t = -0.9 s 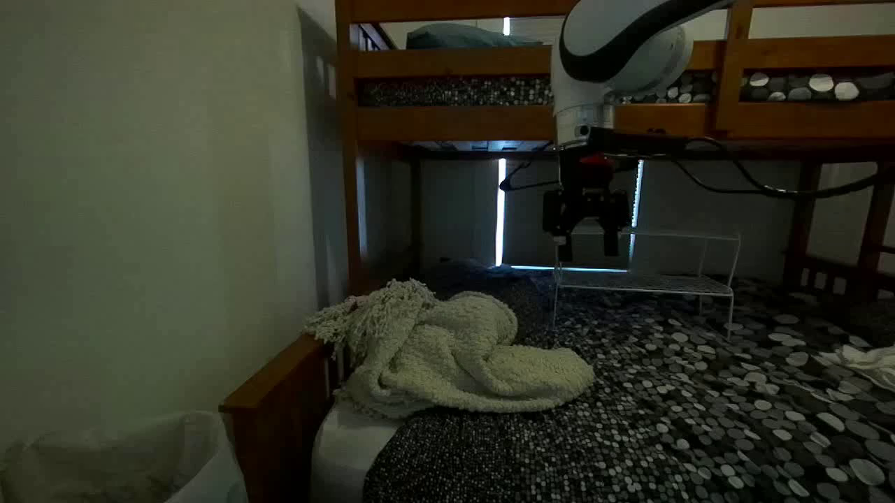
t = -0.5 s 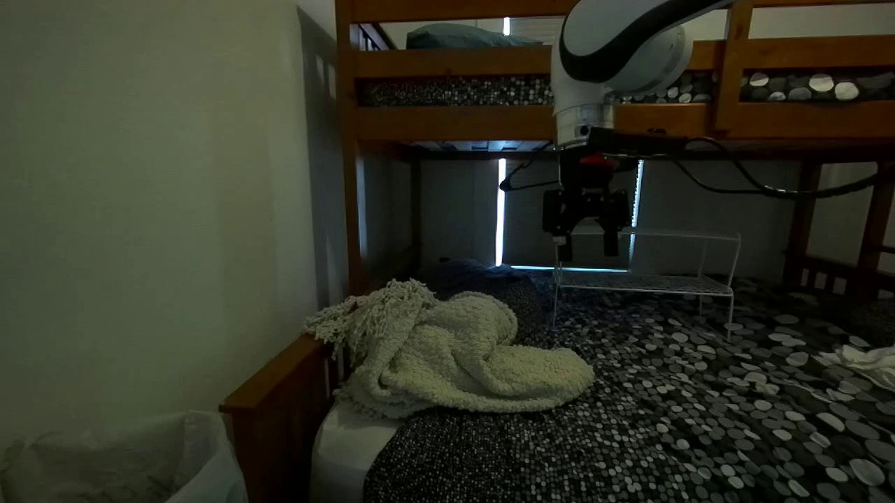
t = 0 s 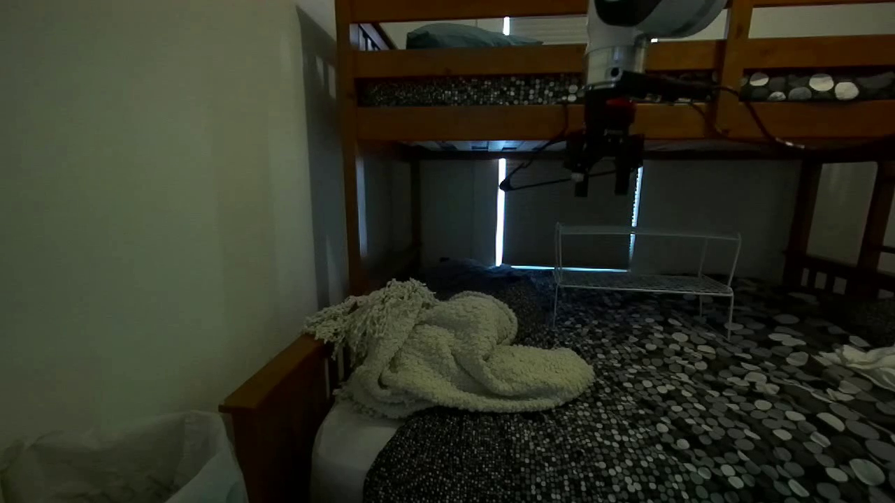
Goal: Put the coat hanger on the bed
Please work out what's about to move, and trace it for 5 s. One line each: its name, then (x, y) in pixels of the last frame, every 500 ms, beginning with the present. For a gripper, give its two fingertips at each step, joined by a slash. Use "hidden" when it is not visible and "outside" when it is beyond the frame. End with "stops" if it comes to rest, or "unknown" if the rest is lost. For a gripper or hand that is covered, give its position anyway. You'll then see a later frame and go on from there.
black coat hanger: (568, 159) (568, 159) (568, 159) (568, 159) (568, 159) (568, 159) (568, 159) (568, 159) (568, 159) (564, 158) (552, 145)
gripper: (620, 197)/(583, 200) (675, 112)/(646, 113) (677, 108)/(649, 110) (678, 99)/(650, 100) (701, 99)/(680, 94) (678, 138)/(662, 133) (679, 134)/(663, 129) (657, 158)/(645, 152) (633, 170)/(628, 166) (625, 168)/(624, 167) (614, 145)/(614, 144)

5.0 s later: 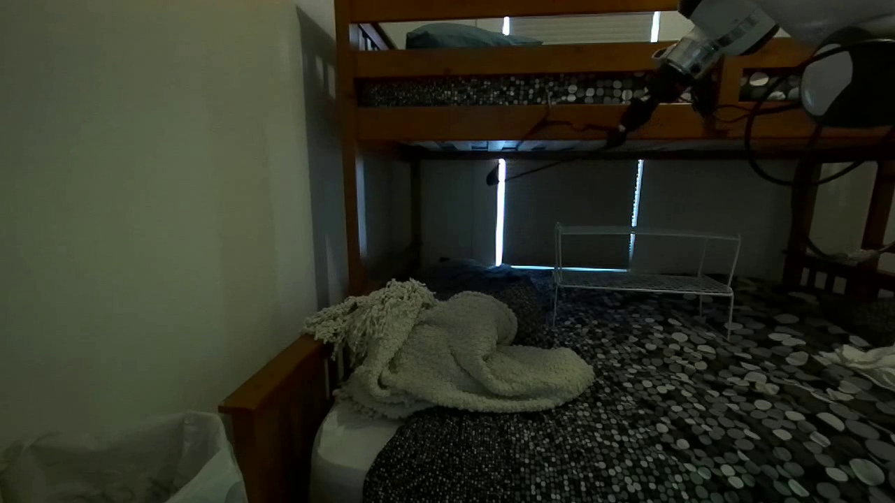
black coat hanger: (552, 145) (552, 176) (628, 231) (670, 240) (674, 249) (668, 278) (665, 313) (656, 334) (636, 374) stops
gripper: (614, 145)/(614, 144) (604, 126)/(604, 125) (617, 150)/(617, 149) (650, 172)/(649, 172) (655, 177)/(655, 176) (672, 217)/(671, 218) (668, 272)/(668, 273) (658, 286)/(658, 289) (651, 287)/(651, 295) (645, 247)/(636, 248) (711, 202)/(687, 204)

